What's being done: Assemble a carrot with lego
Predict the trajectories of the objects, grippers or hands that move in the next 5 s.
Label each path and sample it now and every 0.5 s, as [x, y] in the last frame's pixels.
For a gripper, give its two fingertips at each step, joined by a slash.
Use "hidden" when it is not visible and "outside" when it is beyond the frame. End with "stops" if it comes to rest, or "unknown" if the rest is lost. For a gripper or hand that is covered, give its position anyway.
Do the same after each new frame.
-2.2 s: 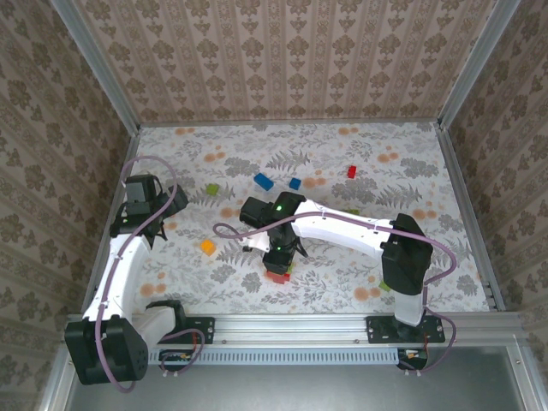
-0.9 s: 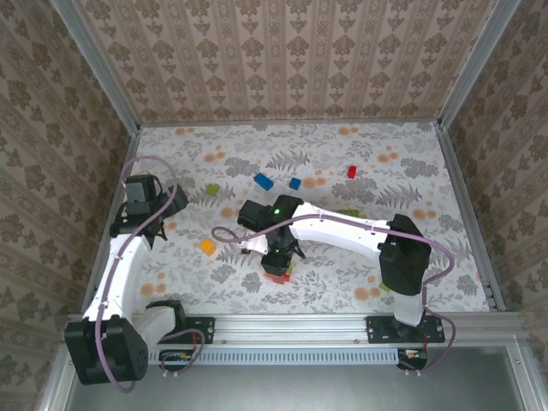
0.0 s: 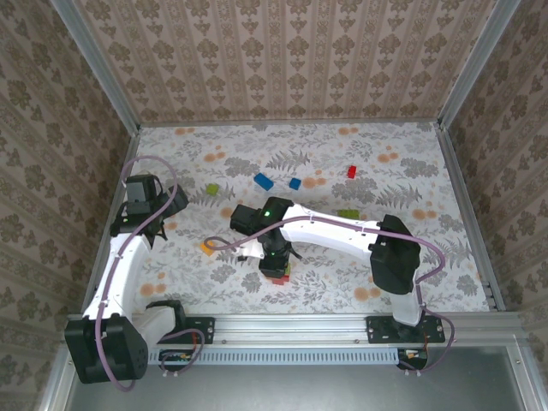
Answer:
red square lego brick: hidden hidden hidden [390, 235] [390, 235] [389, 235] [386, 235] [383, 235] [383, 235] [379, 236] [370, 238]
robot's left gripper: [147, 210]/[176, 195] [147, 210]/[176, 195] [147, 210]/[176, 195] [153, 201]/[182, 188] stops
robot's right gripper: [276, 274]/[277, 263] [279, 280]/[281, 264] [273, 273]/[276, 250] [320, 208]/[344, 193] [378, 230]/[404, 232] [378, 228]/[402, 232] [373, 228]/[393, 231] [373, 229]/[389, 232] [375, 230]/[391, 233] [377, 233]/[388, 234] [374, 232]/[384, 233]

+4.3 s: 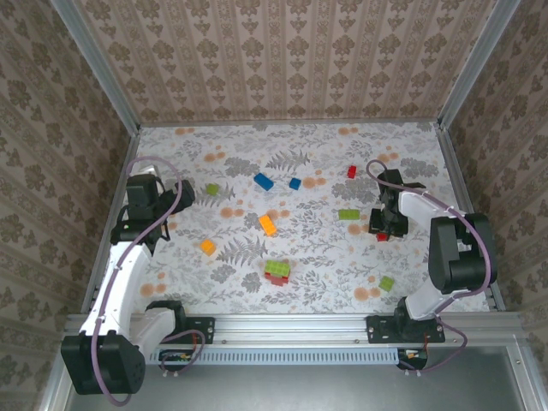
red square lego brick: [383, 235] [373, 238] [364, 240] [359, 241] [356, 241] [355, 241] [353, 241] [352, 241] stops
robot's left gripper: [154, 199]/[184, 187] [154, 200]/[184, 188] [182, 191]/[210, 186] [209, 197]/[237, 203] [208, 197]/[237, 203] [239, 214]/[261, 231] [250, 233]/[264, 262] [258, 243]/[271, 270] [269, 260]/[280, 288] [278, 250]/[287, 276] [280, 256]/[286, 278]
robot's right gripper: [376, 232]/[390, 234] [376, 232]/[386, 234] [363, 235]/[373, 235] [351, 238]/[365, 238] [350, 242]/[361, 242] [350, 241]/[360, 242] [349, 242]/[359, 242] [346, 242]/[355, 242] [345, 241]/[354, 241] stops

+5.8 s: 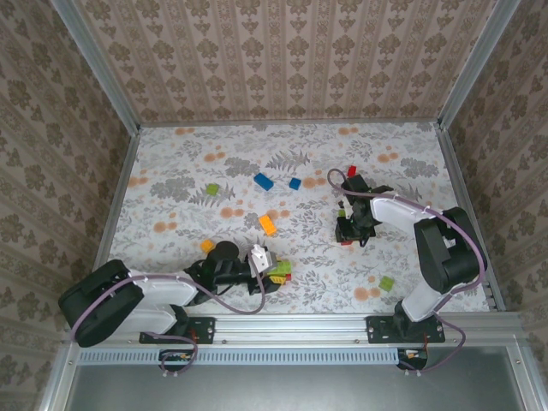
red square lego brick: [347, 240] [346, 240] [344, 241] [335, 246] [311, 258] [304, 262] [300, 264] stops
robot's right gripper: [341, 240]/[349, 240] [341, 240]/[349, 240] [340, 241]/[349, 240] [330, 244]/[338, 243] [307, 257]/[316, 256] [296, 261]/[305, 259] [295, 264]/[305, 263] stops

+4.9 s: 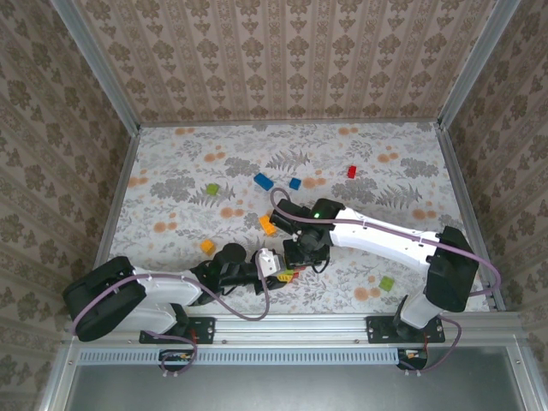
robot's right gripper: [294, 266]/[303, 265] [294, 266]/[304, 264] [291, 268]/[306, 265] [289, 268]/[307, 265] [292, 263]/[311, 260] [294, 258]/[312, 255] [297, 259]/[315, 257] [298, 261]/[316, 259] [298, 261]/[316, 259] [294, 251]/[313, 248] [311, 262]/[330, 259]

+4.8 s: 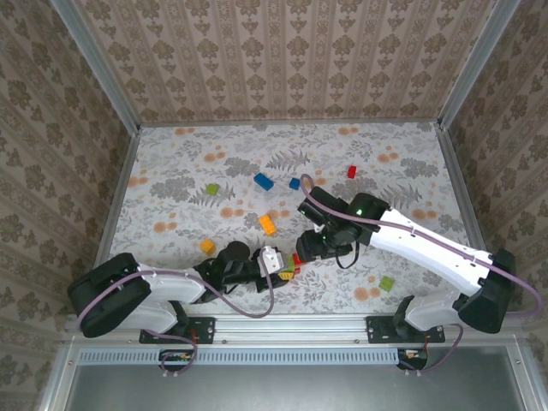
red square lego brick: [299, 259] [298, 257] [297, 255] [295, 251] [293, 248] [289, 246] [285, 245] [282, 245] [279, 247] stops
robot's left gripper: [288, 261]/[291, 274] [281, 258]/[289, 283] [277, 255]/[287, 286] [278, 257]/[287, 288] [278, 258]/[287, 289] [277, 257]/[286, 287] [274, 255]/[285, 284] [273, 252]/[284, 281] [271, 250]/[284, 278] [270, 247]/[283, 275] [270, 243]/[284, 271]
robot's right gripper: [304, 255]/[324, 251] [316, 270]/[335, 266] [311, 272]/[330, 269] [313, 266]/[332, 263] [310, 258]/[329, 256] [305, 249]/[324, 246] [299, 240]/[316, 237] [292, 236]/[309, 231] [281, 238]/[298, 232] [280, 233]/[298, 226] [322, 168]/[344, 167]

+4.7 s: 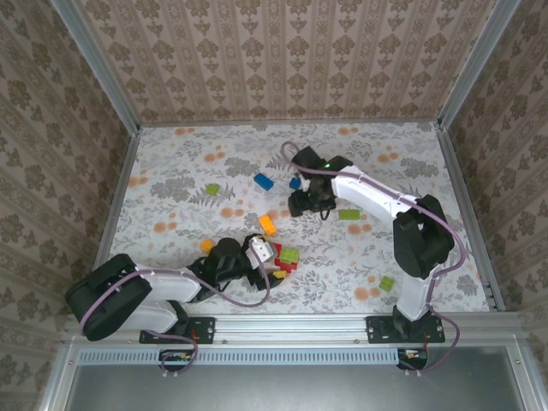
small red lego brick: [352, 172] [352, 172] [352, 172] [352, 172] [352, 172] [352, 176] hidden hidden [341, 247] stops
robot's right gripper: [297, 212]/[318, 208] [332, 156]/[353, 156] [343, 165]/[363, 165] [345, 171]/[361, 171] [346, 177]/[358, 177] [348, 178]/[356, 178] [340, 205]/[348, 206] [336, 243]/[345, 243] [333, 251]/[345, 250] [335, 248]/[348, 246] [335, 245]/[349, 243]

